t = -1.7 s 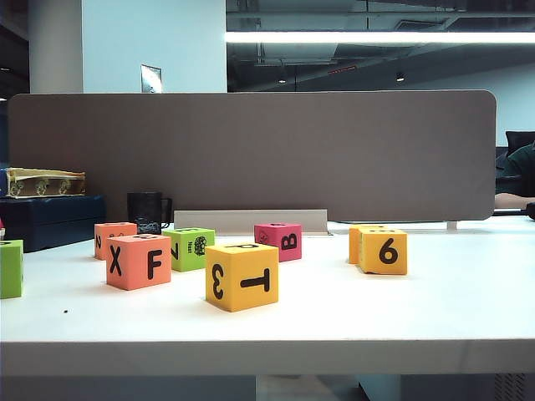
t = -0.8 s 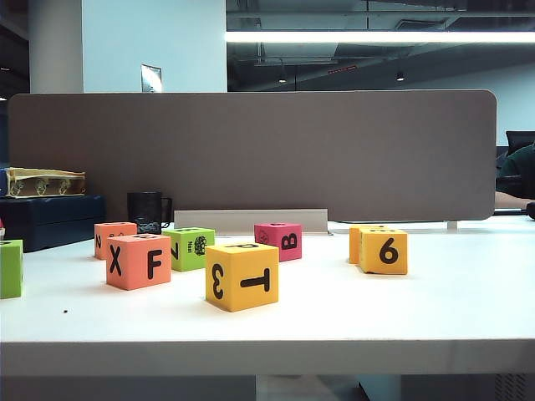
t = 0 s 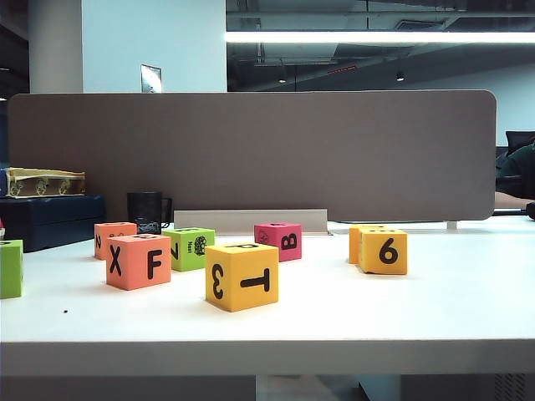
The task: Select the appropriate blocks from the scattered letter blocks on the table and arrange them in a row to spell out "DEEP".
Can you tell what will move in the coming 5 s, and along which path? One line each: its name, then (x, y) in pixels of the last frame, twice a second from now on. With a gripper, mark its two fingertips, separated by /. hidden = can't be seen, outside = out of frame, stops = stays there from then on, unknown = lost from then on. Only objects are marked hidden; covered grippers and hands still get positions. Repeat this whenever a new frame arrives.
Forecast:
yellow block with 3, T and P: (242, 277) (242, 277) (242, 277) (242, 277) (242, 277) (242, 277) (242, 277) (242, 277) (242, 277) (244, 275) (280, 254)
robot's left gripper: outside outside outside (10, 73)/(13, 71) (106, 96)/(109, 94) (195, 136)/(198, 134) (215, 182)/(223, 178) (212, 202)/(256, 196) (215, 252)/(258, 257) (221, 266)/(259, 268) (269, 246)/(315, 234)
robot's right gripper: outside outside outside outside outside (503, 11)/(504, 12) (510, 25)/(511, 26) stops

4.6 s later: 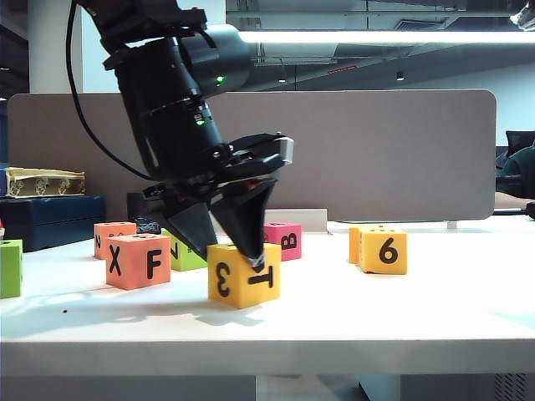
yellow block with 3, T and P: (244, 275) (287, 250) (292, 242) (309, 248) (313, 265) (320, 270) (329, 269) stops
robot's left gripper: (223, 266)/(263, 268) (272, 243)/(318, 228) (272, 234)/(311, 223) (291, 242)/(333, 229) (284, 250)/(353, 228) (293, 266)/(362, 242) (282, 276)/(355, 257) (201, 186)/(248, 190) (165, 223)/(209, 235) (173, 233)/(212, 245) (176, 230)/(207, 237)
robot's right gripper: (511, 26)/(512, 26) (511, 26)/(512, 26) (512, 28)/(513, 29) (513, 29)/(513, 29) (516, 34)/(517, 35) (516, 34)/(517, 35) (519, 38)/(520, 38) (523, 43)/(524, 44) (527, 49)/(528, 50) (527, 49)/(528, 50) (533, 54)/(533, 55)

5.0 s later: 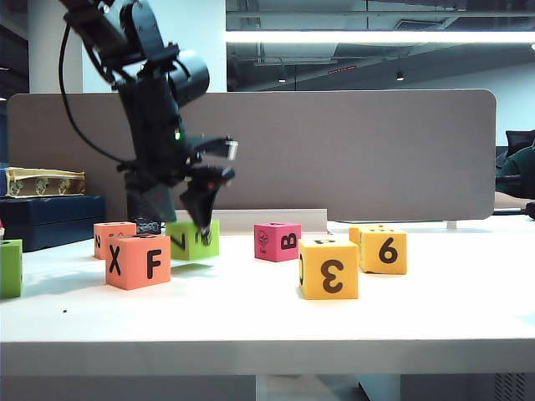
green block with 7 and E: (192, 240) (234, 215) (237, 247) (257, 261) (250, 266) (250, 269) stops
robot's left gripper: (177, 228)/(207, 234) (208, 209)/(249, 200) (217, 228)/(265, 226) (229, 251)/(281, 245) (220, 257)/(275, 252) (220, 258)/(276, 252) (214, 258)/(286, 250) (252, 195)/(315, 181) (321, 186)/(378, 172) (347, 223)/(413, 202) (353, 249)/(423, 234)
robot's right gripper: (533, 54)/(533, 55) (533, 54)/(533, 55) (533, 54)/(533, 55) (533, 54)/(533, 55) outside outside outside outside outside outside outside

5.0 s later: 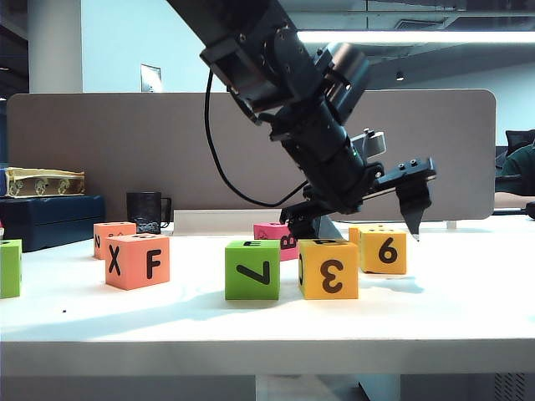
yellow block with 6 and alligator: (383, 251) (383, 251) (390, 251) (388, 251) (388, 251) (388, 251) (388, 251) (397, 252) (407, 253) (409, 252) (319, 190)
robot's left gripper: (353, 250)/(422, 235) (358, 248)/(414, 236) (375, 247)/(413, 238) (382, 190)/(420, 182) (352, 211)/(404, 196) (351, 237)/(399, 236) (361, 230)/(409, 230) (380, 239)/(419, 238) (388, 236)/(419, 235) (391, 239)/(423, 237) (317, 148)/(348, 144)

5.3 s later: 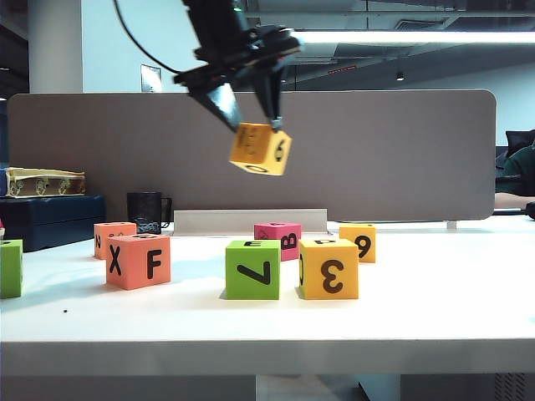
yellow block with 6 and alligator: (261, 150) (216, 164) (192, 195) (183, 236) (178, 262) (177, 270) (182, 267) (182, 267) (176, 271) stops
robot's left gripper: (247, 136)/(280, 130) (189, 151)/(225, 146) (175, 175)/(214, 170) (169, 221)/(210, 217) (157, 248)/(201, 246) (148, 270)/(197, 265) (153, 266)/(203, 259) (151, 265)/(203, 259) (137, 268)/(207, 259) (140, 245)/(211, 235) (117, 155)/(171, 163)

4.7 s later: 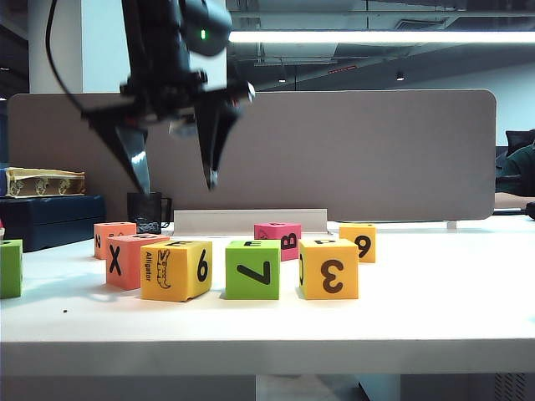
robot's left gripper: (145, 197)/(210, 189) (109, 150)/(158, 163) (101, 146)/(145, 155) (125, 175)/(160, 185) (116, 197)/(148, 207) (116, 209)/(146, 223) (103, 233)/(131, 248) (96, 247)/(119, 256) (99, 208)/(126, 214) (92, 212)/(120, 216) (93, 226)/(123, 232)

